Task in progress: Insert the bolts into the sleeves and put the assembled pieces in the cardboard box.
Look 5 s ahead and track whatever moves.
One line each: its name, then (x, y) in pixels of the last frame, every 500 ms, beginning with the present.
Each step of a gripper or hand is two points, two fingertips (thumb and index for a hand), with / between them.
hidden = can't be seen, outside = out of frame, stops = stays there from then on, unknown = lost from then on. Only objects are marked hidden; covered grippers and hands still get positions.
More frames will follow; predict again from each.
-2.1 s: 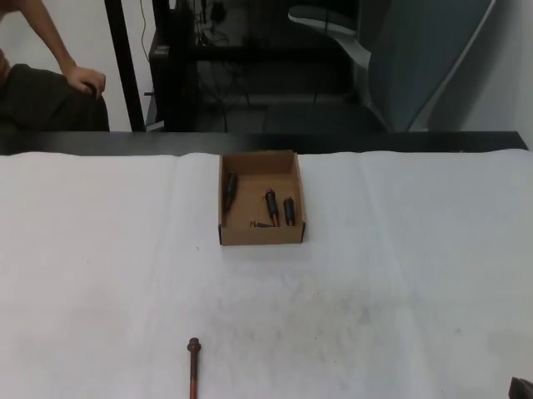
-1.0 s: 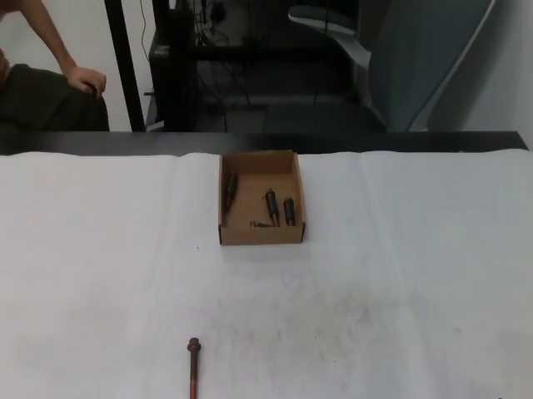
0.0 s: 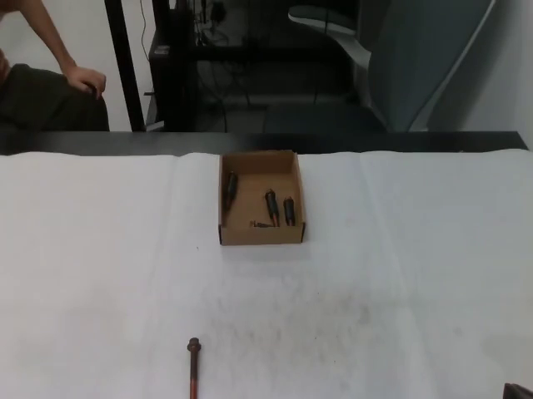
right gripper: (503, 396)/(506, 384) (502, 396)/(505, 384) (500, 396)/(503, 385) (495, 397)/(498, 386) (492, 397)/(496, 387) stops
human hand: (91, 92)/(99, 98) (91, 92)/(99, 98) (89, 95)/(97, 101) (83, 102)/(92, 107) (87, 98)/(95, 101) outside (405, 50)/(463, 25) outside outside (506, 121)/(531, 91) outside

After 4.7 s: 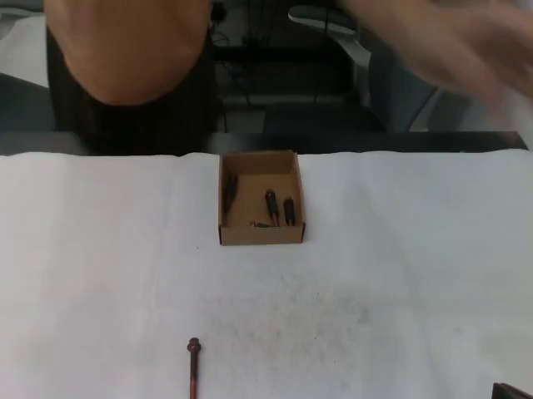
right gripper: (491, 395)/(496, 383) (491, 395)/(496, 383) (491, 395)/(496, 383) (481, 332)/(489, 317) (455, 332)/(463, 314) (415, 331)/(428, 312) (321, 321)/(350, 313) (227, 312)/(273, 314) (207, 337)/(252, 334) (188, 362)/(230, 354) (185, 290)/(219, 281)
human hand: (506, 121)/(531, 91) outside outside outside outside outside outside outside outside (10, 40)/(18, 60) (12, 43)/(23, 57)

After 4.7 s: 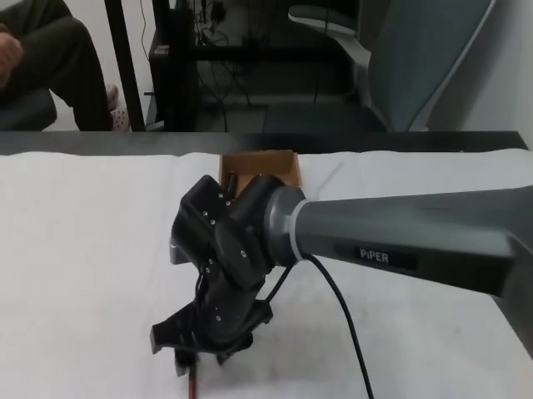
rusty bolt: (194, 372) hidden hidden hidden hidden (224, 189) (218, 201) (210, 190) (202, 162) (236, 170) (257, 196)
black sleeve: hidden hidden (29, 325) (91, 303) (169, 276) (229, 253) (221, 252) (212, 219) (203, 165) (236, 164) (259, 189)
left gripper: outside outside (17, 319)/(42, 336) (79, 301)/(103, 315) (158, 277)/(179, 290) (219, 256)/(238, 268) (211, 243)/(230, 259) (203, 205)/(222, 220) (193, 150)/(214, 161) (229, 154)/(247, 163) (252, 183)/(271, 192)
right gripper: (181, 372)/(222, 362) (188, 235)/(217, 227) (194, 98)/(213, 92) (201, 100)/(218, 92) (207, 137)/(224, 126) (211, 169)/(228, 156) (204, 181)/(221, 169) (253, 134)/(288, 120) (339, 47)/(403, 30) (362, 113)/(417, 90) (361, 207)/(403, 171)
human hand: (10, 40)/(18, 60) (14, 45)/(26, 55) (18, 50)/(33, 51) stops

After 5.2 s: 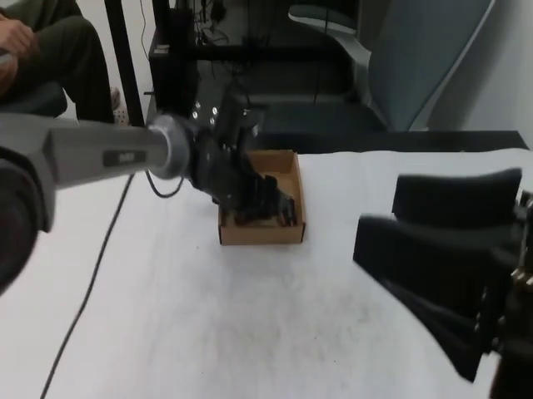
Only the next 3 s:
left gripper: (247, 201)/(269, 211) (170, 79)/(191, 94) outside outside (36, 291)/(48, 297) (65, 312)/(76, 316) (59, 314)/(70, 318)
right gripper: (356, 239)/(396, 195) (470, 216)/(485, 192) outside (491, 317)/(502, 306) (505, 308)/(514, 300) (517, 314)/(525, 307) (517, 313)/(525, 306)

